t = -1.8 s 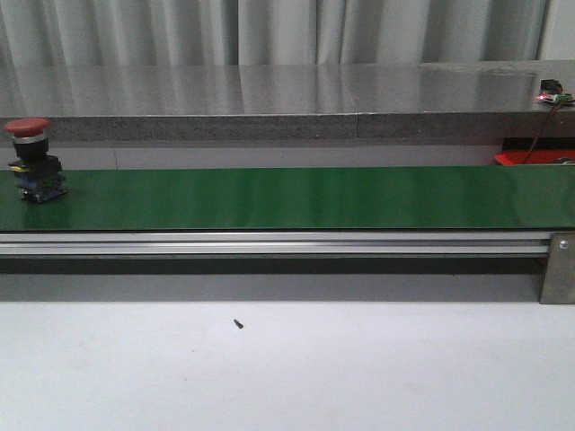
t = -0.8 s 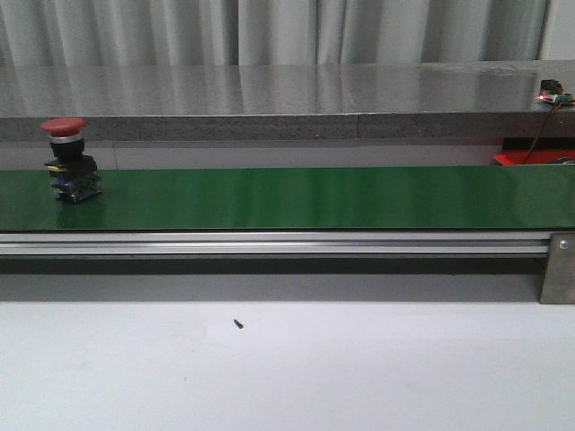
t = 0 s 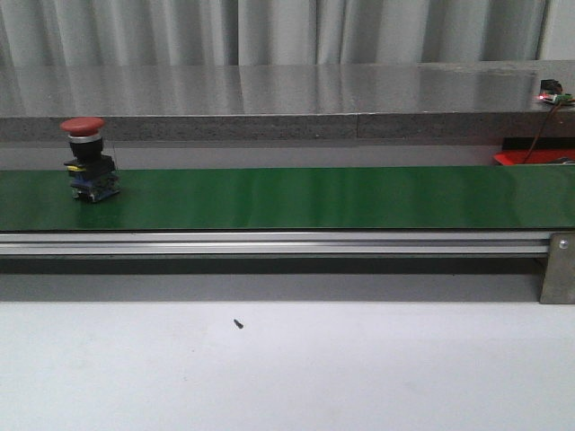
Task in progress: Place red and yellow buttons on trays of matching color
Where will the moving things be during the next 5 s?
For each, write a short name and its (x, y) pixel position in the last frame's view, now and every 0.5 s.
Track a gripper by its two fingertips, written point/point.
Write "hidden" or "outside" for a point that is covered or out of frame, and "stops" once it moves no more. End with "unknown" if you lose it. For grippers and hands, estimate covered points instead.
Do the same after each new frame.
red push button: (89, 160) (108, 160) (128, 160) (143, 160) (161, 160) (180, 160) (200, 159) (220, 159) (238, 159) (258, 159) (274, 159)
red push button: hidden hidden hidden hidden hidden hidden hidden (1, 167) (9, 166) (25, 165) (41, 165)
robot's right gripper: outside outside outside outside outside outside outside (418, 43)/(418, 43) (299, 64)/(336, 74) (256, 110)/(296, 117) (259, 136)/(298, 141)

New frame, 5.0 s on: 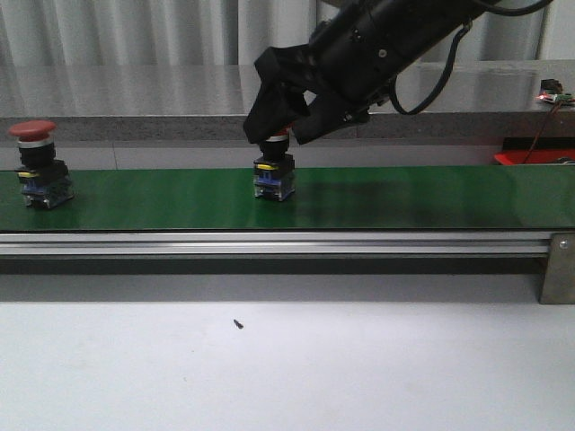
red push button: (274, 159) (284, 156) (423, 90) hidden hidden hidden hidden hidden hidden hidden hidden
red push button: (41, 165) (55, 165) (66, 165) (83, 165) (105, 164) (122, 164) (138, 164) (156, 164) (176, 164) (194, 163) (210, 163)
robot's right gripper: (259, 136)/(298, 141) (270, 134)/(297, 136) (410, 56)/(435, 62) (570, 51)/outside outside outside outside (562, 93)/outside (469, 77)/(495, 91) (345, 96)/(361, 101) (276, 110)/(293, 104)

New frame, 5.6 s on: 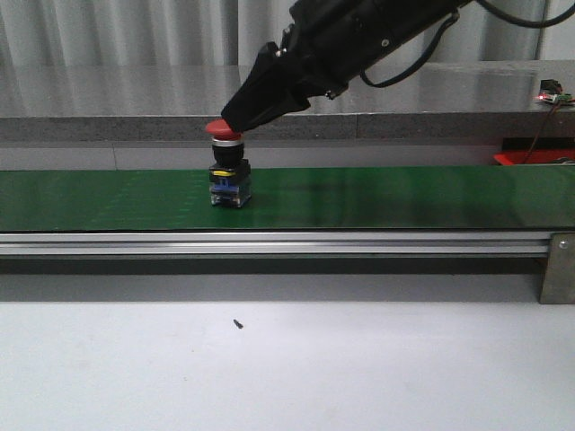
red push button: (229, 163) (249, 163) (263, 163) (318, 137) (441, 76) hidden hidden hidden hidden hidden hidden
robot's right gripper: (237, 123)/(260, 115) (238, 147)/(262, 139) (242, 145)/(258, 140) (258, 105)/(274, 101) (406, 38)/(423, 37) outside outside outside outside outside outside

